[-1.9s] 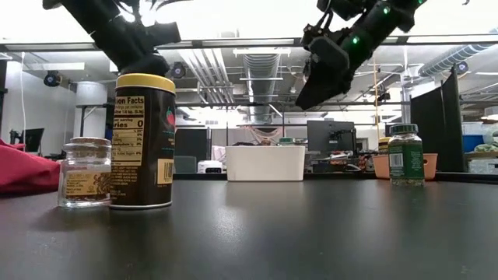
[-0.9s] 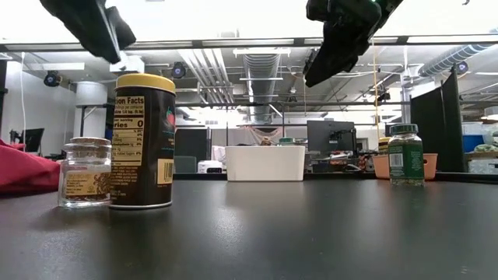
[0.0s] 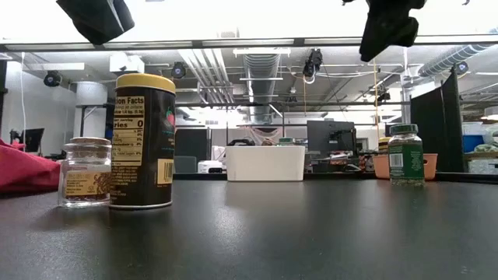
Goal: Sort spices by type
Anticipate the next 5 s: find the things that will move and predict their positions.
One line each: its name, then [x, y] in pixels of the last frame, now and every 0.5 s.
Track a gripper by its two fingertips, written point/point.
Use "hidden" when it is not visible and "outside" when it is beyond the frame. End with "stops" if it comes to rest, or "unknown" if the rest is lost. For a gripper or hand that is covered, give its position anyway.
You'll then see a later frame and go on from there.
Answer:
dark spice can with yellow lid: [143, 142] [143, 142] [143, 142] [143, 142] [143, 142] [143, 142] [142, 142] [163, 126] [210, 92] [249, 61] [263, 40]
left gripper: [97, 44]/[104, 41] [135, 43]/[139, 39] [144, 49]/[148, 44] [150, 53]/[155, 49] [143, 60]/[159, 66] [132, 82]/[161, 91] [139, 104]/[161, 102] [166, 95]/[181, 92] [212, 65]/[221, 67] [248, 35]/[254, 42] [258, 12]/[263, 21]
right gripper: [365, 61]/[361, 53] [413, 74]/[409, 70] [406, 78]/[400, 73] [399, 79]/[394, 74] [393, 80]/[386, 74] [392, 82]/[382, 72] [391, 86]/[380, 76] [367, 81]/[358, 76] [319, 62]/[315, 69] [277, 49]/[280, 64] [256, 51]/[271, 63]

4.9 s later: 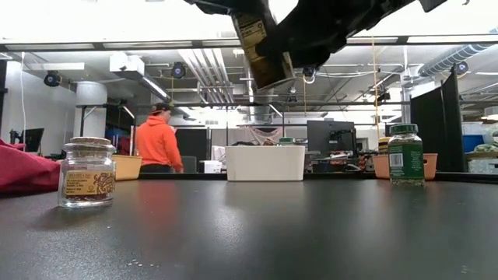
dark spice can with yellow lid: [262, 41] [275, 38] [302, 34] [304, 26] [301, 21] [286, 35] [265, 56] [266, 53] [269, 52] [297, 67] [325, 81]
left gripper: [258, 13]/[263, 22] [254, 12]/[257, 16] [249, 15]/[246, 8] [267, 4]/[264, 7] [291, 13]/[292, 22] [289, 34]/[290, 42] [275, 60]/[273, 63] [275, 56]/[274, 59] [276, 54]/[274, 57] [268, 52]/[266, 55] [260, 49]/[257, 54]
right gripper: [257, 50]/[272, 62] [265, 56]/[279, 64] [289, 52]/[300, 60] [286, 32]/[296, 45] [283, 22]/[295, 38] [284, 16]/[294, 27] [286, 11]/[293, 16] [264, 8]/[278, 21] [263, 19]/[279, 28] [290, 41]/[308, 46] [317, 63]/[336, 63]

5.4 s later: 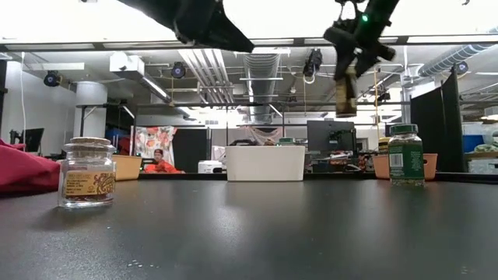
dark spice can with yellow lid: [345, 92] [375, 111] [385, 120] [390, 130] [392, 135] [394, 141] [396, 148] [399, 151] [402, 154] stops
left gripper: [254, 47]/[251, 52] [222, 22]/[214, 30] [192, 6]/[188, 19] [182, 0]/[178, 13] [178, 0]/[175, 11] [169, 0]/[167, 7] [159, 0]/[156, 3] [157, 0]/[154, 3] [155, 0]/[152, 4] [155, 2]/[153, 9] [159, 11]/[159, 25]
right gripper: [336, 79]/[357, 76] [366, 98]/[387, 96] [376, 107]/[398, 104] [378, 119]/[400, 113] [380, 125]/[402, 119] [381, 132]/[404, 125] [382, 138]/[406, 131] [383, 142]/[409, 136] [383, 142]/[409, 136] [373, 127]/[394, 120] [357, 104]/[376, 103]

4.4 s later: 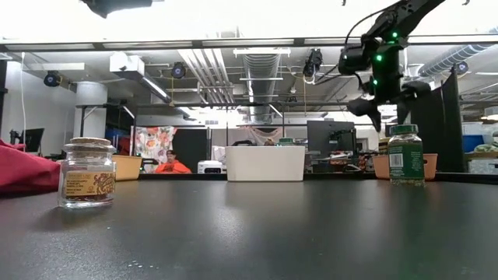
herb jar with green lid and label: [405, 156] [405, 156] [405, 156] [405, 156] [411, 156] [397, 154] [313, 105] [287, 72] [268, 75] [249, 79] [243, 66]
left gripper: [155, 0]/[152, 5] [158, 10]/[159, 24] [163, 12]/[163, 26] [163, 13]/[163, 27] [165, 18]/[164, 30] [169, 23]/[171, 34] [194, 23]/[198, 37] [229, 43]/[229, 58] [240, 75]/[237, 84] [252, 107]/[244, 111] [249, 89]/[244, 93]
right gripper: [379, 132]/[401, 124] [350, 104]/[368, 103] [384, 101]/[405, 101] [388, 135]/[412, 132] [393, 143]/[419, 140] [385, 142]/[409, 138] [314, 88]/[335, 88] [296, 53]/[315, 61] [274, 56]/[291, 58] [252, 59]/[266, 56] [258, 30]/[268, 39]

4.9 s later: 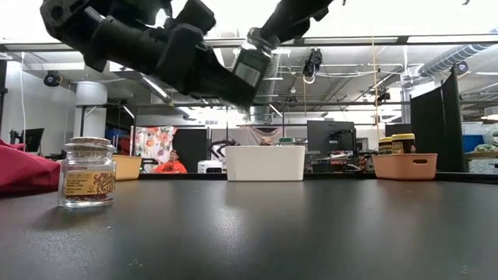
herb jar with green lid and label: [249, 72] [228, 47] [211, 25] [213, 24] [217, 36] [239, 78] [250, 124] [256, 140] [262, 154] [262, 158] [261, 159]
left gripper: [254, 96]/[248, 100] [238, 67]/[233, 73] [225, 42]/[221, 49] [228, 40]/[224, 48] [225, 44]/[219, 57] [213, 69]/[200, 80] [197, 72]/[186, 76] [192, 72]/[182, 76] stops
right gripper: [261, 34]/[273, 44] [247, 18]/[255, 26] [231, 4]/[236, 9] [208, 0]/[213, 8] [210, 8]/[217, 15] [232, 57]/[247, 60] [242, 108]/[259, 109] [246, 126]/[267, 126] [252, 139]/[274, 139] [252, 131]/[276, 130] [249, 119]/[271, 118]

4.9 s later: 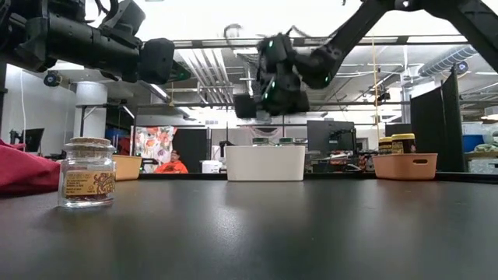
left gripper: [191, 75]/[181, 79] [191, 75]/[181, 79] [191, 75]/[181, 79] [191, 75]/[181, 79] [191, 75]/[181, 79] [191, 75]/[181, 79] [191, 76]/[181, 80] [191, 77]/[181, 81] [191, 77]/[181, 81] [191, 77]/[181, 81] [191, 64]/[182, 69]
right gripper: [250, 119]/[275, 117] [247, 121]/[257, 122] [250, 130]/[254, 133] [255, 133]/[259, 135] [261, 135]/[265, 137] [261, 135]/[265, 137] [252, 123]/[256, 126] [260, 132]/[264, 134] [258, 135]/[262, 137] [255, 140]/[258, 142] [251, 124]/[255, 126]

